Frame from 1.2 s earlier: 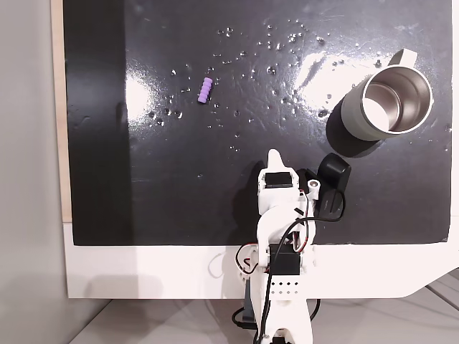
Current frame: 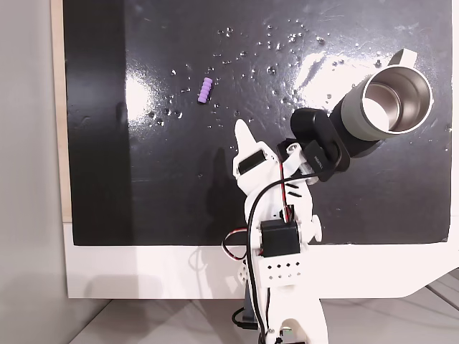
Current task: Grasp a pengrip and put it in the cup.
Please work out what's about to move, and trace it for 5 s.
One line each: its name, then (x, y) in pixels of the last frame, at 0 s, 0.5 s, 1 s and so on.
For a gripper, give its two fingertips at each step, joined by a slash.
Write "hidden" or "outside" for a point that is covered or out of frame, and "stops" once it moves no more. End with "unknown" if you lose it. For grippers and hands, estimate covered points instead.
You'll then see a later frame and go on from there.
gripper: (259, 146)/(245, 125) (247, 119)/(229, 96) (241, 100)/(217, 79) (238, 86)/(214, 69) (225, 88)/(201, 73) (216, 100)/(194, 88) (220, 96)/(218, 95) (226, 92)/(226, 92) (266, 63)/(266, 63) (381, 71)/(380, 70) (415, 95)/(415, 95)

